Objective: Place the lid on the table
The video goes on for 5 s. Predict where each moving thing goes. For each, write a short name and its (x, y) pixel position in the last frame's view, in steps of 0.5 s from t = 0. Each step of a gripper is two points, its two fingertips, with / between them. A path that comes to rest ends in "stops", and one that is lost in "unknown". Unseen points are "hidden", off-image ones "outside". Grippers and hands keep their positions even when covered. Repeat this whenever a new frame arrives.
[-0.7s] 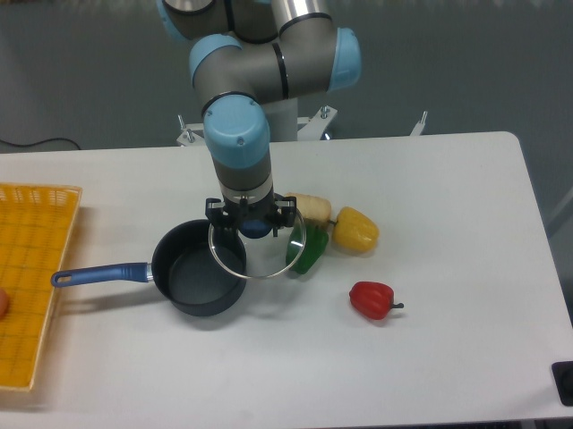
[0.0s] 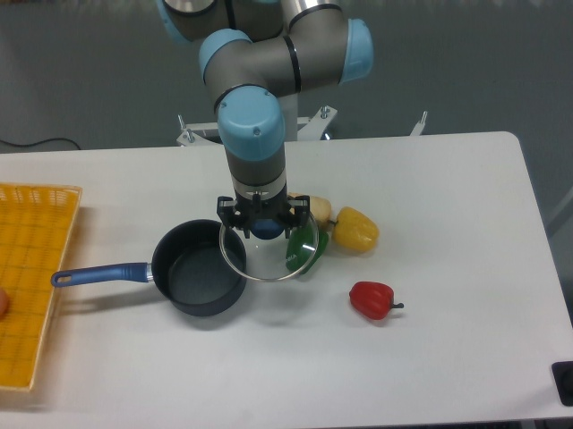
glass lid with blue knob: (269, 242) (302, 239) (335, 235) (369, 231) (413, 221) (436, 224) (452, 231) (453, 239) (445, 244) (436, 254) (431, 258)
gripper: (281, 236)/(257, 236) (300, 241)/(277, 240) (335, 237)/(312, 234) (382, 227)/(359, 223) (431, 216)/(409, 210) (450, 222)/(429, 215) (466, 231)/(446, 225) (465, 240)/(444, 233) (459, 243)/(438, 236) (446, 254)/(425, 248) (443, 259)/(423, 253)

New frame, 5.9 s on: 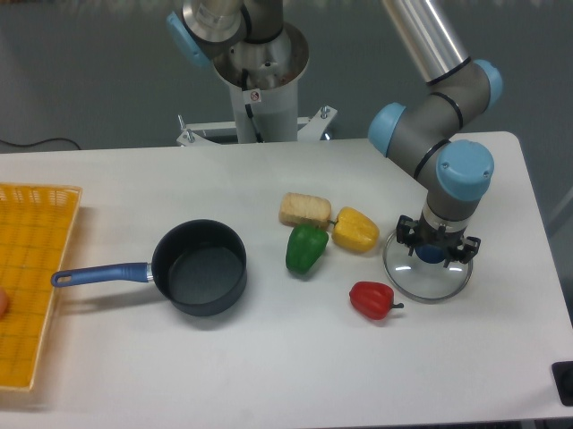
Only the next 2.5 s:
gripper: (440, 264)/(419, 257) (441, 264)/(417, 257) (443, 265)/(416, 256) (445, 266)/(414, 256) (449, 267)/(410, 254) (461, 268)/(416, 249)

